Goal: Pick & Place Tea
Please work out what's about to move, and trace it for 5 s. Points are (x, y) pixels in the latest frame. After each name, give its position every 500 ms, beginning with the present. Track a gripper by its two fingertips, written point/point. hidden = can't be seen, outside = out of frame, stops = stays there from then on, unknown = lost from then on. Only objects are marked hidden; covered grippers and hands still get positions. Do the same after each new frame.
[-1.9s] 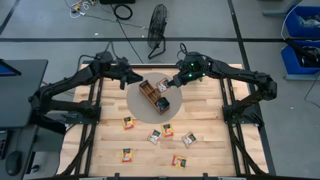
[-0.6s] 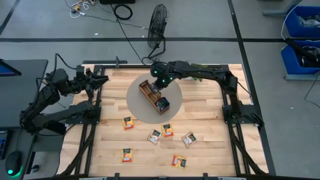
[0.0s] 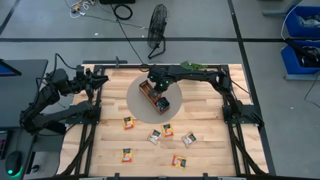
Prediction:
robot's right gripper: (158, 92)/(158, 92) (157, 92)/(157, 92) (158, 94)/(159, 94) (158, 96)/(161, 93) (156, 94)/(160, 90) (136, 90)/(139, 85) (133, 90)/(134, 87) (143, 85)/(143, 84) (174, 104)/(174, 103) (194, 128)/(195, 127) (193, 131)/(196, 129)

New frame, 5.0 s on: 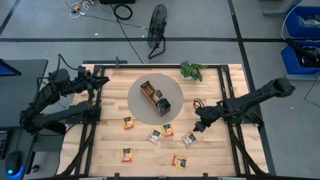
pale pink tea packet: (189, 139) (189, 139) (189, 139) (189, 138) (190, 136) (188, 131) (183, 122) (178, 110) (174, 98) (172, 98) (171, 98)
robot's left gripper: (109, 78)/(109, 80) (109, 79)/(109, 80) (109, 80)/(110, 81) (109, 79)/(109, 80) (108, 77)/(109, 78) (109, 77)/(110, 78) (120, 82)/(121, 82) (137, 88)/(139, 88) (152, 94)/(154, 93) (162, 96)/(164, 95) (167, 102)/(169, 102)
robot's right gripper: (193, 131)/(196, 129) (190, 134)/(191, 128) (192, 138)/(191, 131) (192, 137)/(191, 131) (192, 133)/(192, 133) (189, 127)/(189, 127) (183, 115)/(183, 115) (174, 97)/(174, 97) (175, 92)/(175, 92) (173, 92)/(173, 92) (172, 91)/(172, 91)

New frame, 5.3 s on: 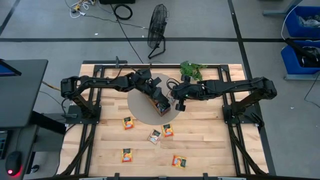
pale pink tea packet: (170, 98) (170, 98) (172, 99) (174, 102) (174, 103) (174, 103) (176, 98) (174, 92) (166, 87) (158, 82) (155, 84)
robot's left gripper: (167, 101)/(168, 101) (166, 102)/(166, 102) (167, 103)/(167, 103) (169, 106)/(169, 106) (169, 106)/(169, 106) (169, 106)/(169, 106) (169, 100)/(169, 101) (158, 87)/(158, 88) (141, 80)/(141, 81) (127, 82)/(127, 84) (116, 87)/(116, 88)
robot's right gripper: (172, 93)/(172, 93) (173, 92)/(174, 91) (178, 91)/(180, 89) (176, 99)/(178, 95) (176, 100)/(177, 99) (176, 100)/(176, 99) (180, 94)/(180, 94) (179, 88)/(179, 88) (167, 84)/(167, 84) (160, 79)/(160, 79) (157, 81)/(157, 81)

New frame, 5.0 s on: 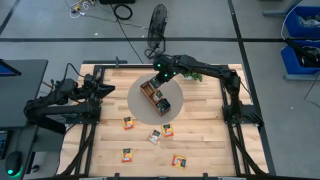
pale pink tea packet: (155, 84) (155, 88) (155, 92) (154, 96) (154, 96) (155, 96) (155, 96) hidden hidden hidden (157, 95)
robot's left gripper: (116, 87)/(116, 88) (114, 88)/(114, 89) (114, 88)/(114, 89) (114, 88)/(114, 90) (114, 88)/(114, 90) (115, 88)/(114, 90) (115, 88)/(115, 90) (124, 92)/(124, 93) (133, 103)/(133, 105) (139, 110)/(140, 113) (145, 121)/(145, 125)
robot's right gripper: (157, 81)/(157, 81) (157, 90)/(157, 90) (159, 90)/(159, 90) (158, 93)/(158, 93) (157, 93)/(157, 93) (157, 95)/(158, 94) (155, 97)/(159, 93) (145, 100)/(147, 96) (149, 101)/(151, 97) (152, 105)/(152, 102) (177, 112)/(177, 110)

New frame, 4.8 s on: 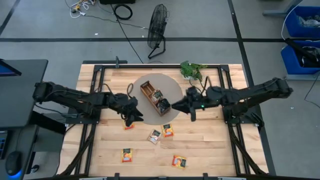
pale pink tea packet: (154, 136) (154, 136) (155, 137) (155, 137) (155, 137) (153, 137) (154, 135) (158, 129) (163, 127) stops
robot's left gripper: (143, 116)/(143, 120) (150, 124)/(150, 129) (156, 128)/(156, 134) (153, 128)/(152, 134) (153, 131)/(152, 134) (153, 131)/(153, 132) (155, 128)/(155, 128) (158, 123)/(158, 123) (163, 119)/(163, 119) (163, 119)/(163, 119) (167, 117)/(167, 117)
robot's right gripper: (171, 107)/(171, 105) (179, 117)/(179, 115) (180, 117)/(180, 116) (180, 117)/(180, 116) (180, 117)/(180, 116) (180, 116)/(180, 115) (181, 116)/(181, 115) (174, 119)/(176, 117) (168, 122)/(171, 120) stops

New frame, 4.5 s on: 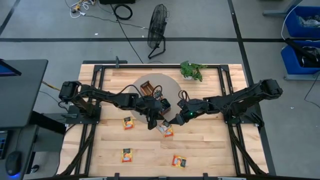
pale pink tea packet: (163, 127) (166, 126) (168, 124) (166, 119) (166, 104) (163, 92) (156, 92) (154, 94) stops
robot's left gripper: (163, 119)/(163, 119) (167, 117)/(167, 117) (166, 117)/(166, 117) (168, 112)/(168, 113) (161, 100)/(161, 101) (143, 94)/(143, 95) (130, 89)/(130, 90) (124, 89)/(125, 90) stops
robot's right gripper: (169, 123)/(172, 121) (169, 122)/(172, 121) (170, 121)/(171, 121) (170, 117)/(170, 117) (170, 102)/(170, 102) (167, 87)/(167, 87) (156, 88)/(156, 88) (155, 93)/(155, 93) (156, 93)/(156, 93) (156, 95)/(157, 94) (152, 100)/(155, 97)

